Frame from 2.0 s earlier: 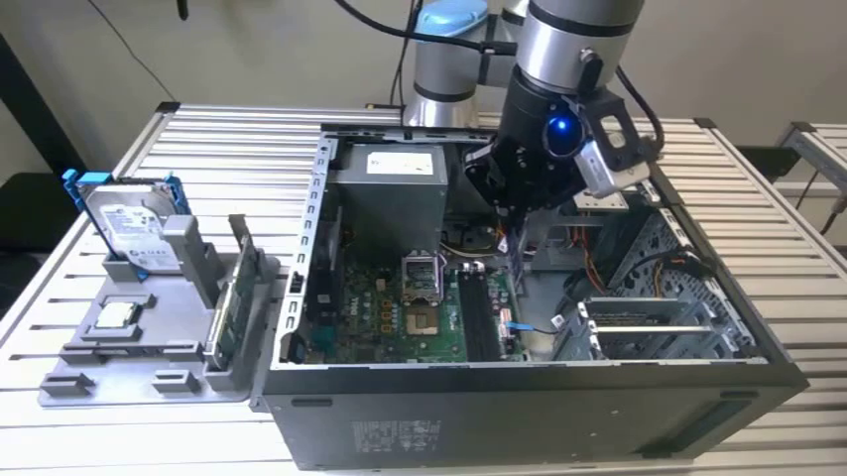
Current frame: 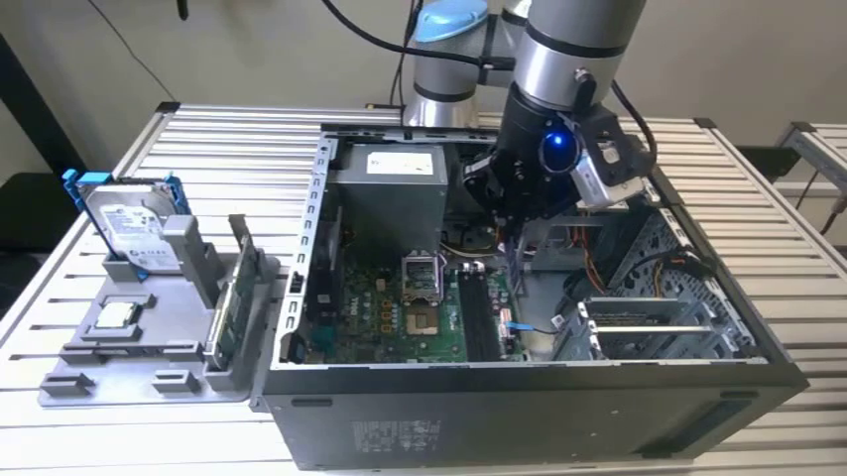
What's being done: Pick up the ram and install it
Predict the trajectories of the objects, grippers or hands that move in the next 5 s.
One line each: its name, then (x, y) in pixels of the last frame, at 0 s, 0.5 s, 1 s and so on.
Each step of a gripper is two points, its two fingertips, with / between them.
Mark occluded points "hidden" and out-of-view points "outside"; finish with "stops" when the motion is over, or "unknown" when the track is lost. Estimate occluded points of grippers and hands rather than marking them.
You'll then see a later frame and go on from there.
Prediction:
RAM stick: (512, 267) (510, 272) (510, 280) (509, 291) (506, 297) (503, 301) (502, 305) (501, 309) stops
gripper: (511, 237)/(507, 237) (509, 243)/(505, 242) (509, 254)/(505, 254) (508, 264)/(504, 264) (504, 270)/(500, 270) (502, 275)/(498, 275) (501, 280)/(497, 280) (499, 284)/(495, 284) (498, 289)/(494, 289) stops

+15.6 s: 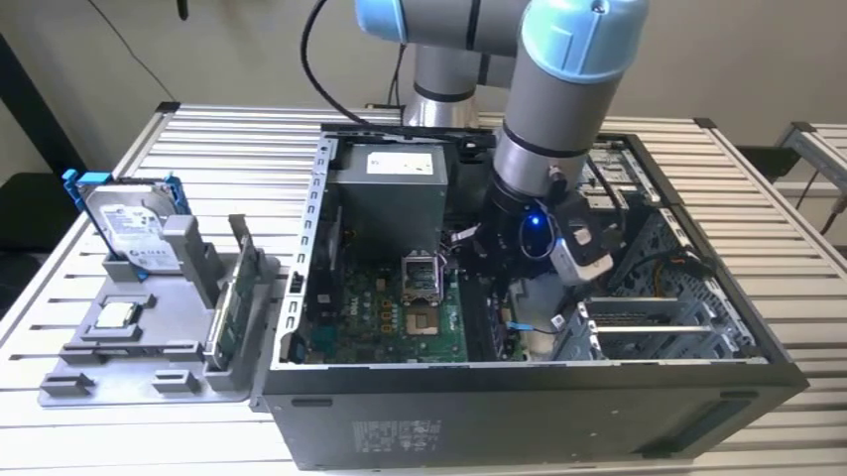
gripper: (500, 293)/(490, 293) (504, 281)/(493, 281) stops

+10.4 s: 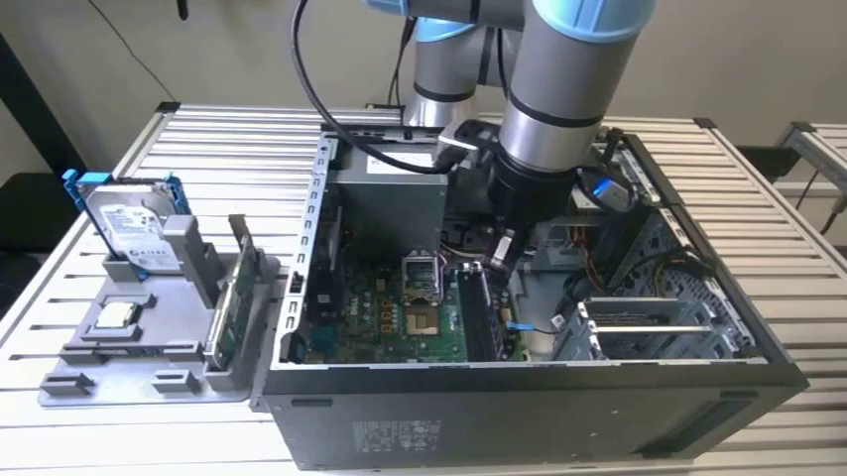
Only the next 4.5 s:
gripper: (499, 280)/(498, 281) (499, 281)/(498, 281) (498, 283)/(498, 283) (497, 285)/(497, 286) (496, 288)/(496, 288) (496, 290)/(496, 291) (498, 301)/(498, 301) (497, 307)/(496, 307) stops

